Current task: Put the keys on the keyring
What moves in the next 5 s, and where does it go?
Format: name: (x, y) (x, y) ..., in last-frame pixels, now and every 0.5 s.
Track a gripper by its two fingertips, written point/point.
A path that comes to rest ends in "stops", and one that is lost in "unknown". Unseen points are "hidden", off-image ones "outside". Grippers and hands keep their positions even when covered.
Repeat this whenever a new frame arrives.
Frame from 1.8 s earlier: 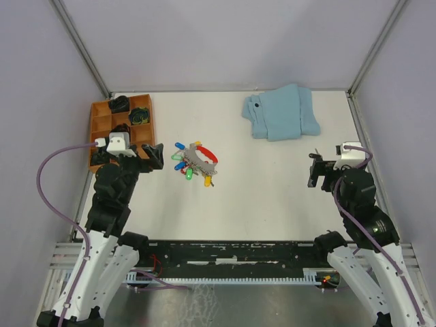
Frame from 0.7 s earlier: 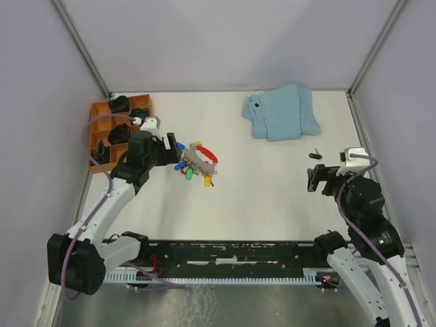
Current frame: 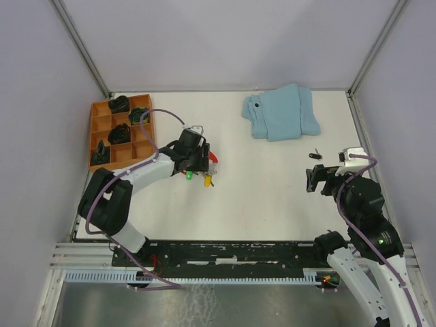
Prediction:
red-handled keyring with colourful tagged keys: (196, 162) (196, 162) (203, 167) (209, 172) (215, 174) (218, 174) (219, 174) stops
robot's left gripper: (194, 166)/(208, 166) (198, 173)/(206, 173) (207, 175)/(207, 175) (215, 185)/(215, 185) (222, 185)/(222, 185) (224, 184)/(224, 184) stops
robot's right gripper: (308, 168)/(335, 166) (307, 168)/(335, 166) (298, 171)/(324, 166) (264, 179)/(281, 177) (248, 183)/(257, 183) (236, 185)/(241, 185) (232, 183)/(236, 182) (231, 184)/(233, 183) (235, 182)/(236, 182) (235, 185)/(237, 184) (235, 187)/(238, 186)

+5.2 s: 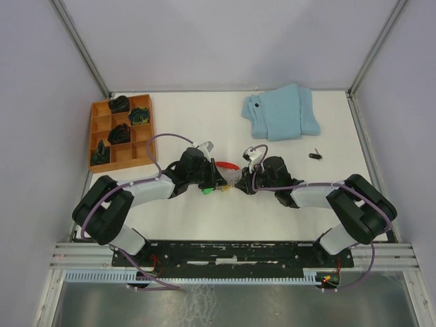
robot's left gripper: (227, 183)/(227, 183) (226, 183)/(226, 183) (224, 183)/(224, 183) (223, 184)/(223, 184) (223, 184)/(223, 184) (222, 183)/(222, 183) (222, 182)/(222, 182) (222, 175)/(222, 175) (209, 163)/(218, 165) (206, 162)/(218, 170) (216, 157)/(219, 166)
robot's right gripper: (235, 184)/(237, 183) (236, 182)/(238, 180) (240, 182)/(244, 179) (236, 185)/(239, 182) (232, 184)/(233, 183) (232, 184)/(233, 183) (233, 181)/(233, 181) (229, 168)/(229, 168) (228, 165)/(228, 165) (232, 156)/(232, 156) (230, 164)/(230, 164)

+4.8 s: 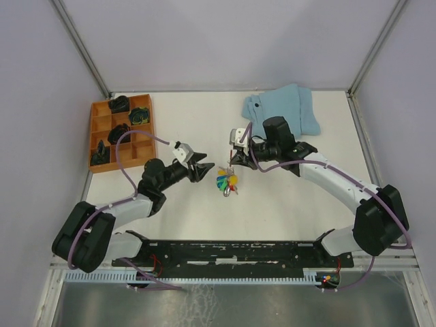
robot's left gripper: (208, 155)/(215, 163) (219, 161)/(222, 170) (222, 164)/(224, 171) (224, 167)/(224, 170) (225, 167)/(225, 169) (225, 169)/(225, 169) (220, 168)/(220, 168) (218, 167)/(218, 167) (217, 165)/(217, 165) (220, 167)/(220, 167) (220, 169)/(220, 169)
robot's right gripper: (230, 162)/(230, 162) (229, 166)/(229, 166) (227, 167)/(227, 167) (226, 166)/(226, 166) (225, 168)/(225, 168) (225, 168)/(225, 168) (237, 163)/(240, 152) (257, 153)/(278, 141) (254, 162)/(269, 147) (242, 175)/(244, 158) (230, 171)/(229, 162)

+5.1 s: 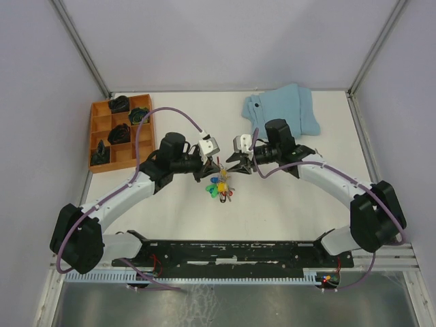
robot's right gripper: (227, 170)/(226, 162) (223, 168)/(223, 164) (223, 168)/(223, 168) (221, 168)/(221, 168) (219, 165)/(219, 165) (219, 165)/(219, 165) (219, 165)/(219, 165) (220, 165)/(220, 163) (245, 158)/(252, 150) (286, 151)/(299, 151) (316, 154)/(324, 158)

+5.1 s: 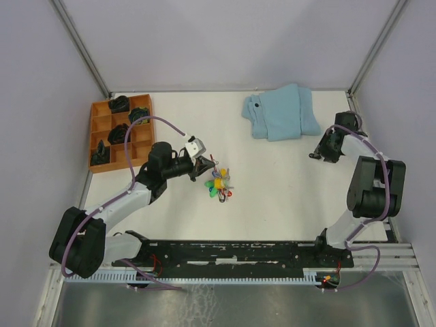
key with black tag: (315, 155) (315, 155) (315, 155) (314, 155) (294, 156) (259, 178) (256, 194) (257, 194) (257, 194) (258, 193) (263, 185)
robot's right gripper: (317, 155)/(325, 159) (322, 155)/(325, 158) (320, 157)/(323, 160) (320, 159)/(320, 159) (301, 156)/(301, 156) (263, 176)/(263, 176) (258, 188)/(262, 187) (258, 188)/(264, 186) (253, 189)/(261, 186) (252, 190)/(261, 186) (263, 179)/(272, 177)

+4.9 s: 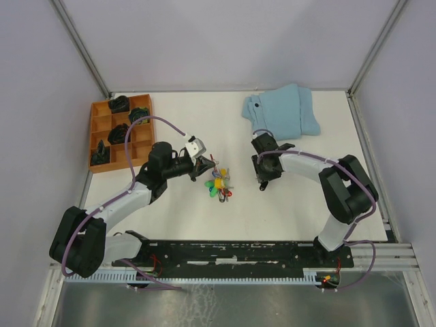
key with black tag: (263, 185) (264, 185) (264, 184) (264, 176) stops
robot's right gripper: (261, 180)/(270, 178) (264, 184)/(275, 182) (260, 190)/(268, 190) (248, 174)/(257, 172) (259, 164)/(269, 162) (260, 170)/(269, 169) (263, 180)/(271, 180) (263, 178)/(272, 177) (261, 175)/(268, 175) (257, 184)/(263, 183) (262, 174)/(271, 171)

